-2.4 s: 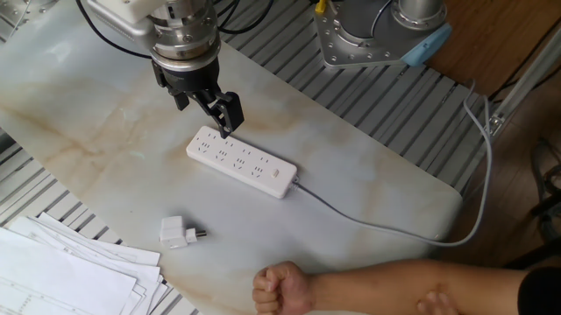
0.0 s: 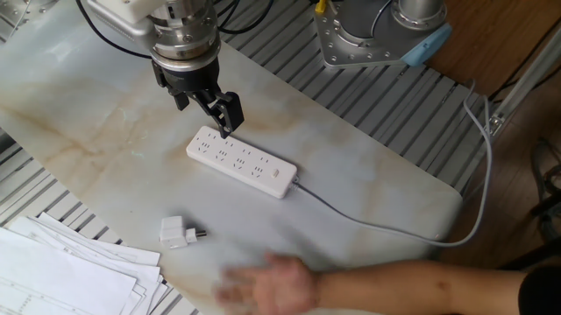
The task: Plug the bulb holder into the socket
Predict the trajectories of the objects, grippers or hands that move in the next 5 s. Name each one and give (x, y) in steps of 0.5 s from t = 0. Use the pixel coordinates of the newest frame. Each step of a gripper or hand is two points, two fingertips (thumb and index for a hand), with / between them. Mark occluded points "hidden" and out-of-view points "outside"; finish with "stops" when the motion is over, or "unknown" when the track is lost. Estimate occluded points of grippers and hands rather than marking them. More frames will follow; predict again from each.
hand on the left: (267, 255)/(224, 272) (258, 284)/(265, 286) (229, 304)/(238, 308) (248, 286)/(256, 299) (249, 290)/(262, 303) (245, 296)/(262, 308) (245, 297)/(262, 309) (241, 305)/(256, 312) (238, 313)/(251, 313) (240, 313)/(250, 313) (244, 313)/(253, 313)
gripper: (225, 131)/(187, 105) (225, 131)/(187, 105) (225, 131)/(187, 105) (211, 124)/(210, 124) (224, 129)/(223, 128) (227, 130)/(227, 130) (222, 134)/(222, 134) (219, 136)/(218, 136) (220, 135)/(219, 135) (223, 136)/(222, 136) (226, 135)/(225, 135)

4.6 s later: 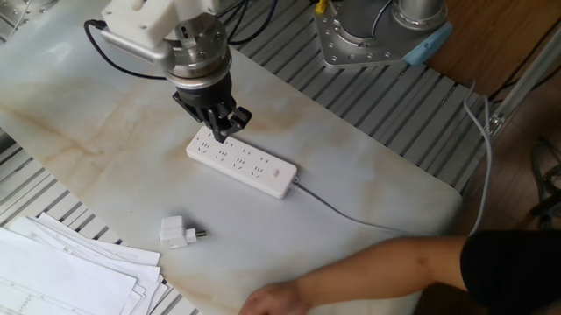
white bulb holder: (179, 233) (179, 233) (179, 233) (180, 235) (182, 244) (184, 232) (180, 226) stops
hand on the left: (241, 313)/(250, 313) (245, 313)/(253, 313) (235, 303)/(224, 299) (205, 251)/(204, 244) (200, 253)/(201, 245) (201, 245)/(202, 236) (197, 243)/(197, 225) (196, 238)/(196, 220) (199, 231)/(200, 219) stops
hand on the right: outside outside outside outside outside outside outside outside (486, 310)/(467, 289) (494, 307)/(479, 279) (494, 303)/(480, 274)
gripper: (224, 136)/(223, 136) (227, 135)/(226, 134) (229, 137)/(228, 136) (228, 137)/(227, 136) (226, 134)/(220, 132) (217, 152)/(199, 146) (212, 182)/(187, 175) (223, 192)/(193, 186) (207, 215)/(179, 211) (196, 226)/(168, 221) (205, 215)/(177, 209)

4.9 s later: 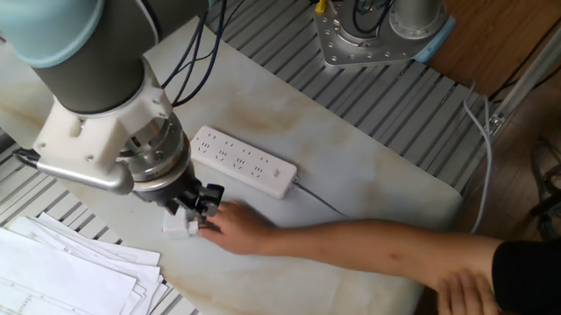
white bulb holder: (181, 224) (185, 222) (191, 227) (191, 230) (182, 257) (180, 261) (185, 244) (192, 212) (193, 203) (190, 211) (191, 216)
hand on the left: (198, 232)/(202, 218) (202, 228)/(203, 217) (206, 221)/(208, 213) (210, 220)/(206, 206) (204, 251)/(198, 224) (193, 266)/(179, 241) (193, 251)/(179, 232) (203, 228)/(195, 204) (207, 218)/(202, 197) (206, 217)/(204, 202) (209, 220)/(207, 207)
gripper: (205, 216)/(177, 209) (202, 206)/(172, 199) (193, 210)/(162, 203) (189, 222)/(158, 217) (186, 229)/(156, 225) (186, 232)/(156, 228) (187, 239)/(156, 235) (188, 239)/(156, 234) (198, 226)/(164, 223) (211, 212)/(175, 214) (217, 209)/(181, 214)

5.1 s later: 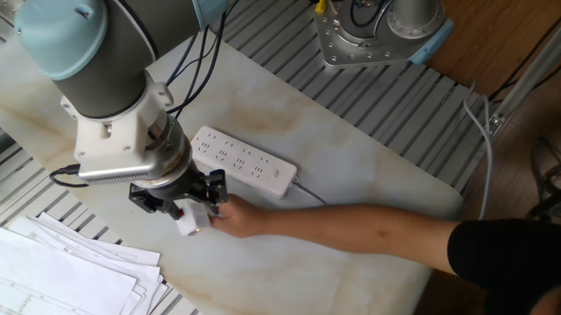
white bulb holder: (192, 217) (195, 218) (190, 217) (193, 216) (192, 214) (187, 211) (181, 207) (177, 213) (177, 216) (178, 224) (179, 231)
hand on the left: (210, 221)/(208, 207) (211, 227)/(209, 211) (204, 229)/(205, 213) (205, 228)/(208, 211) (203, 228)/(209, 207) (223, 229)/(220, 208) (265, 220)/(251, 202) (317, 191)/(314, 178) (316, 197)/(313, 189) stops
gripper: (217, 209)/(181, 214) (217, 210)/(181, 216) (211, 211)/(175, 218) (214, 212)/(182, 220) (205, 214)/(194, 217) (195, 215)/(195, 215) (190, 206)/(189, 206) (183, 210)/(182, 210) (183, 211)/(182, 211) (183, 217)/(182, 217) (185, 227)/(184, 227)

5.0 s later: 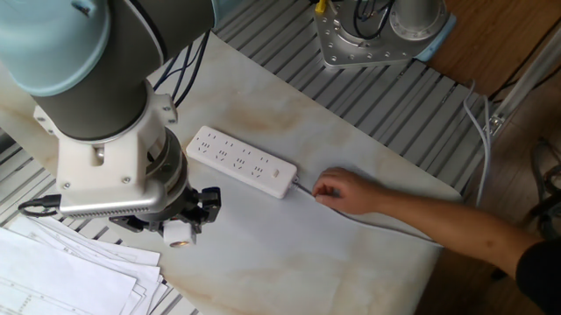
hand on the left: (316, 198)/(313, 192) (316, 198)/(313, 192) (316, 198)/(313, 192) (316, 198)/(313, 192) (316, 198)/(313, 192) (314, 175)/(312, 168) (361, 166)/(359, 144) outside outside outside outside

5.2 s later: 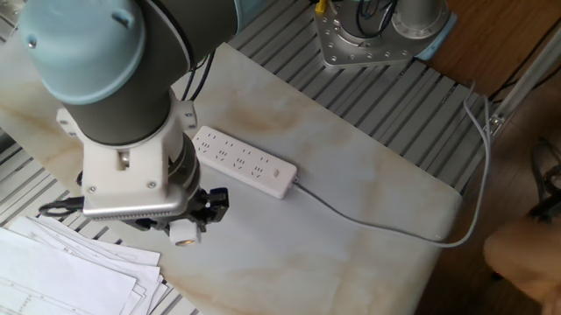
white bulb holder: (184, 229) (184, 225) (182, 219) (180, 205) (181, 188) (188, 178) (195, 170) (200, 162) (195, 155) (194, 147) (195, 144)
hand on the left: outside (369, 202)/(367, 191) (314, 180)/(312, 172) (301, 192)/(299, 182) (302, 194)/(300, 184) (302, 194)/(299, 183) (302, 195)/(295, 180) (302, 198)/(288, 176) stops
gripper: (189, 226)/(188, 226) (189, 221)/(188, 221) (189, 219)/(188, 219) (183, 204)/(182, 203) (188, 187)/(187, 187) (196, 177)/(196, 177) (201, 174)/(200, 174) (208, 163)/(207, 162) (202, 155)/(201, 155) (201, 148)/(201, 147) (202, 146)/(202, 146)

